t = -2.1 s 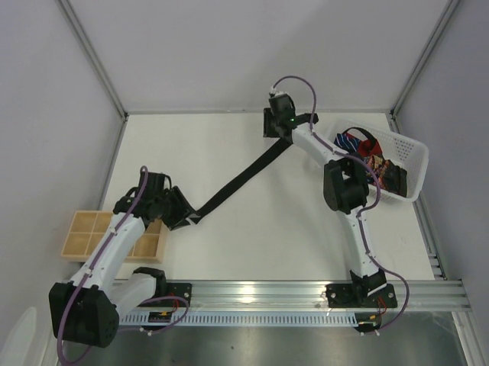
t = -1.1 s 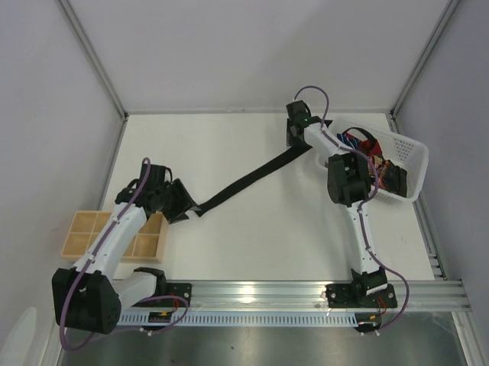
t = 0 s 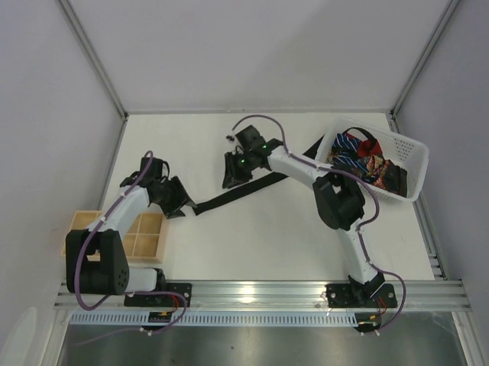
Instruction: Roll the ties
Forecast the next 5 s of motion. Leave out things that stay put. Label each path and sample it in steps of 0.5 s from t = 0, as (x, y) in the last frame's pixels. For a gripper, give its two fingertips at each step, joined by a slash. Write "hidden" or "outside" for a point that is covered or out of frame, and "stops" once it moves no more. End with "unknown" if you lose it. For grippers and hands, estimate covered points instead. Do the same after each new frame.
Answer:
robot's left gripper: (184, 214)/(194, 206) (182, 216)/(191, 209) (187, 213)/(194, 207) (190, 215)/(196, 209) (195, 211)/(195, 211) (193, 212)/(193, 212) (192, 212)/(192, 212) (192, 212)/(192, 212) (191, 212)/(191, 212) (210, 195)/(210, 195) (218, 196)/(218, 196)
robot's right gripper: (225, 186)/(229, 186) (206, 206)/(208, 207) (205, 207)/(206, 207) (204, 208)/(205, 208) (204, 208)/(205, 208) (205, 208)/(206, 208) (207, 206)/(208, 206) (210, 203)/(210, 203) (213, 204)/(213, 204) stops

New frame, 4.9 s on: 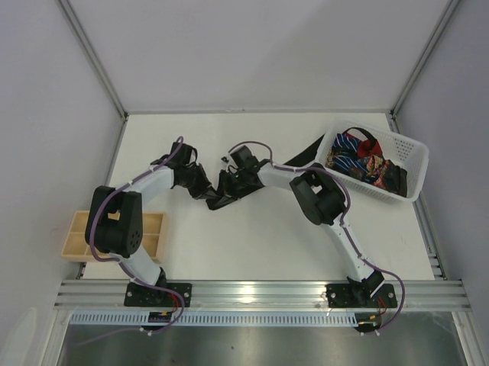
robot's left gripper: (218, 196)/(218, 196) (218, 192)/(218, 192) (224, 196)/(224, 196) (225, 194)/(226, 193) (225, 195)/(230, 192) (224, 197)/(229, 193) (224, 196)/(229, 193) (223, 192)/(228, 188) (207, 188)/(212, 184) (200, 185)/(213, 180) (211, 189)/(226, 195)
robot's right gripper: (213, 205)/(214, 205) (221, 197)/(222, 197) (239, 190)/(240, 191) (236, 194)/(237, 194) (237, 182)/(238, 183) (240, 180)/(240, 181) (233, 187)/(233, 187) (228, 189)/(229, 190) (223, 195)/(223, 195) (224, 194)/(224, 194) (227, 195)/(228, 195)

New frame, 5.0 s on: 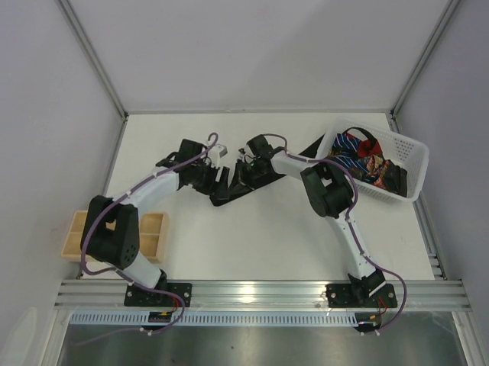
robot's left gripper: (213, 190)/(228, 196) (212, 193)/(226, 201) (213, 196)/(223, 203) (215, 198)/(220, 201) (210, 196)/(222, 206) (207, 198)/(222, 208) (208, 202)/(222, 211) (209, 203)/(217, 208) (205, 200)/(221, 211) (187, 183)/(203, 182) (201, 203)/(213, 192)

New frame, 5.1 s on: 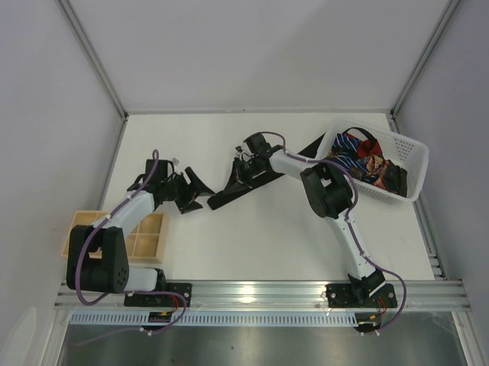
black tie: (269, 176) (269, 176) (269, 176) (269, 176) (269, 176) (268, 179) (266, 189) (269, 185) (270, 185) (268, 180) (268, 180)
robot's left gripper: (202, 205)/(214, 193) (203, 208)/(214, 193) (207, 213)/(215, 202) (208, 212)/(216, 203) (211, 207)/(214, 203) (211, 206)/(211, 206) (208, 202)/(208, 202) (209, 201)/(209, 201) (207, 200)/(207, 200) (208, 206)/(208, 206) (208, 206)/(208, 206)
robot's right gripper: (225, 194)/(225, 194) (226, 197)/(226, 197) (227, 198)/(227, 198) (227, 198)/(227, 198) (227, 198)/(227, 198) (225, 200)/(225, 200) (214, 213)/(214, 213) (226, 203)/(226, 203) (234, 198)/(234, 198) (235, 190)/(235, 190) (237, 189)/(237, 189)

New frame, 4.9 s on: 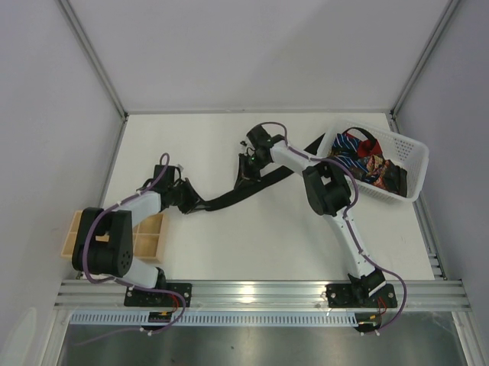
robot's left gripper: (208, 206)/(208, 206) (208, 205)/(208, 205) (208, 205)/(208, 205) (209, 206)/(209, 206) (208, 200)/(208, 200) (213, 197)/(213, 197) (217, 195)/(217, 195) (222, 190)/(222, 190) (231, 194)/(231, 194) (228, 195)/(238, 189) (232, 191)/(242, 185)
robot's right gripper: (237, 189)/(237, 189) (232, 195)/(232, 195) (226, 197)/(226, 197) (222, 201)/(222, 201) (221, 204)/(221, 204) (217, 206)/(217, 206) (224, 198)/(224, 198) (233, 195)/(233, 195) (234, 194)/(234, 194) (245, 181)/(245, 181) (243, 182)/(243, 182)

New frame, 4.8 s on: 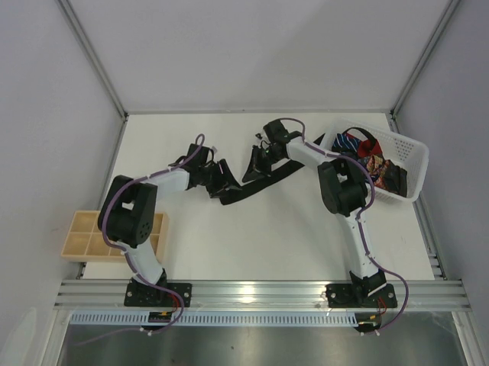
robot's left gripper: (230, 194)/(241, 188) (233, 189)/(242, 183) (218, 180)/(227, 174) (214, 196)/(224, 189) (209, 185)/(228, 185) (221, 178)/(238, 191) (227, 186)/(242, 203) (225, 189)/(237, 203) (227, 191)/(234, 200) (221, 185)/(233, 200) (213, 188)/(227, 202)
robot's right gripper: (244, 181)/(244, 181) (237, 185)/(237, 185) (231, 190)/(231, 190) (236, 193)/(236, 193) (237, 192)/(237, 192) (266, 151)/(266, 151) (276, 166)/(276, 166) (276, 165)/(276, 165) (274, 165)/(274, 165) (272, 166)/(272, 166) (270, 167)/(270, 167)

